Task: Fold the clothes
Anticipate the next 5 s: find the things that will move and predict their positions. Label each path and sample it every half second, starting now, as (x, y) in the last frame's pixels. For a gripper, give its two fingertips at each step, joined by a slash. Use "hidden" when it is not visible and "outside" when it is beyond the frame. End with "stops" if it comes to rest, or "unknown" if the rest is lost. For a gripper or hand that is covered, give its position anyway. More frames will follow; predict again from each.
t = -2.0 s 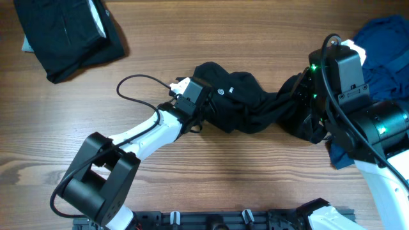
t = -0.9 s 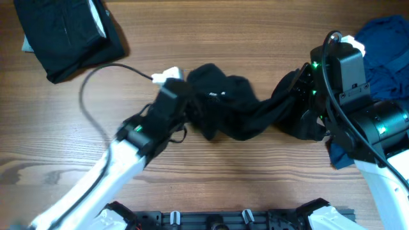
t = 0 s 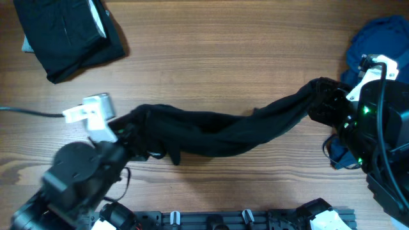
black t-shirt: (220, 128) (220, 119) (227, 103) (220, 105) stops
robot's left gripper: (145, 108)/(145, 108) (134, 89)/(134, 89) (148, 56)/(171, 46) (149, 81)/(180, 71) (177, 117)/(206, 105) (194, 118)/(219, 103) (199, 117)/(217, 104) (194, 115)/(211, 103) (196, 115)/(205, 108) (201, 111)/(201, 111) (201, 111)/(201, 111)
robot's right gripper: (321, 80)/(321, 80) (325, 60)/(325, 60) (275, 19)/(288, 24) (265, 27)/(295, 36) (264, 33)/(294, 42) (265, 42)/(295, 50) (266, 43)/(294, 50) (266, 44)/(294, 51) (265, 40)/(294, 48) (283, 26)/(303, 35) (263, 18)/(279, 27)

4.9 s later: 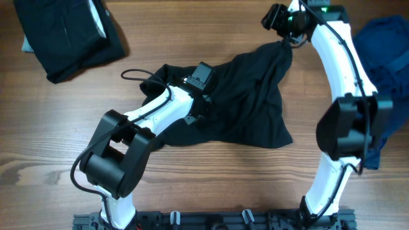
robot's left gripper: (201, 111)/(201, 111) (200, 112)/(201, 111) (199, 113)/(201, 111) (199, 113)/(201, 111) (199, 113)/(201, 111) (199, 113)/(201, 111) (199, 113)/(201, 111) (199, 113)/(201, 111) (199, 113)/(201, 112) (199, 113)/(200, 113) (196, 94)/(196, 94)
robot's right gripper: (264, 20)/(280, 29) (271, 23)/(286, 35) (270, 36)/(283, 49) (272, 35)/(285, 48) (275, 35)/(288, 47) (275, 39)/(287, 50) (280, 45)/(289, 53) (285, 50)/(295, 57) (291, 55)/(292, 55) (291, 56)/(292, 57) (303, 31)/(303, 31)

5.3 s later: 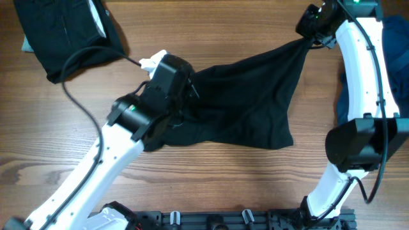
black t-shirt: (230, 104) (230, 101) (220, 99) (199, 99) (192, 108) (200, 85) (197, 72) (190, 97) (208, 88) (203, 62) (222, 93)
robot's left gripper: (186, 85)/(186, 85) (157, 81)/(157, 81) (132, 79)/(132, 79) (109, 82)/(109, 82) (82, 74)/(83, 74) (94, 45)/(94, 45) (82, 33)/(82, 33) (71, 68)/(71, 68) (93, 39)/(93, 39) (111, 13)/(111, 13) (125, 61)/(125, 61)
robot's right gripper: (309, 34)/(309, 34) (329, 33)/(329, 33) (353, 36)/(353, 36) (372, 54)/(372, 54) (384, 63)/(384, 64) (373, 37)/(373, 38) (388, 31)/(389, 31) (389, 57)/(390, 57) (382, 27)/(382, 28) (358, 15)/(359, 15) (397, 69)/(397, 69)

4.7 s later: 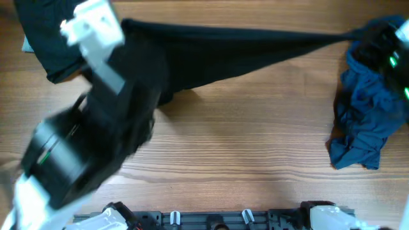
black t-shirt: (192, 56) (243, 118) (220, 76) (211, 60) (217, 80) (224, 101) (218, 95) (210, 92) (207, 96) stops
robot's left gripper: (115, 33)/(116, 33) (120, 53)/(120, 53) (115, 8)/(115, 8) (129, 15)/(129, 15) (119, 47)/(120, 47) (120, 78)/(120, 78) (124, 33)/(126, 33) (130, 34)/(157, 21) (122, 46)/(155, 37) (118, 92)/(156, 83) (122, 129)/(163, 115)
robot's right gripper: (374, 33)/(375, 34) outside (338, 5)/(338, 5) (324, 7)/(324, 7) (347, 36)/(347, 36) (376, 66)/(376, 66) (320, 14)/(320, 14) (271, 9)/(299, 20) (285, 27)/(318, 38) (293, 67)/(329, 78) (294, 111)/(330, 127)

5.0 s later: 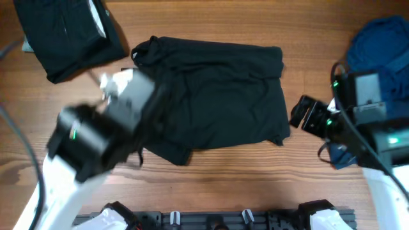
black t-shirt: (206, 96) (206, 96) (206, 96) (206, 96) (206, 96) (206, 96) (206, 96) (206, 97) (206, 98) (207, 105) (208, 112)
robot's left gripper: (122, 129)/(163, 115) (155, 164)/(184, 147) (162, 174)/(189, 160) (166, 171)/(192, 159) (165, 165)/(189, 154) (163, 163)/(185, 153) (170, 159)/(180, 155) (172, 159)/(179, 155) (173, 162)/(173, 162) (161, 177)/(161, 177) (152, 180)/(152, 180)
robot's right gripper: (294, 111)/(330, 127) (271, 121)/(299, 137) (266, 132)/(291, 149) (264, 128)/(289, 145) (263, 128)/(287, 144) (263, 127)/(287, 143) (266, 128)/(281, 138) (267, 131)/(281, 142) (275, 142)/(276, 142) (283, 151)/(283, 152) (291, 152)/(292, 153)

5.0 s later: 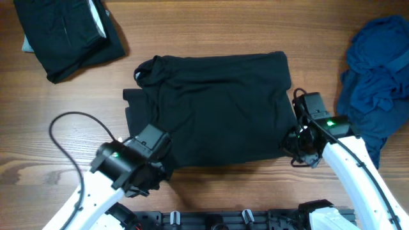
robot's left gripper: (152, 180)/(152, 180) (144, 176)/(144, 176) (144, 169)/(144, 169) (142, 151)/(142, 151) (145, 152)/(145, 152) (153, 140)/(153, 140) (157, 136)/(158, 136) (140, 137)/(167, 127) (154, 149)/(183, 137) (164, 161)/(190, 146) (158, 148)/(179, 133)
robot's right gripper: (291, 152)/(292, 153) (294, 145)/(294, 145) (296, 139)/(296, 139) (290, 126)/(291, 126) (289, 128)/(289, 129) (286, 121)/(286, 121) (283, 117)/(284, 117) (272, 110)/(296, 124) stops

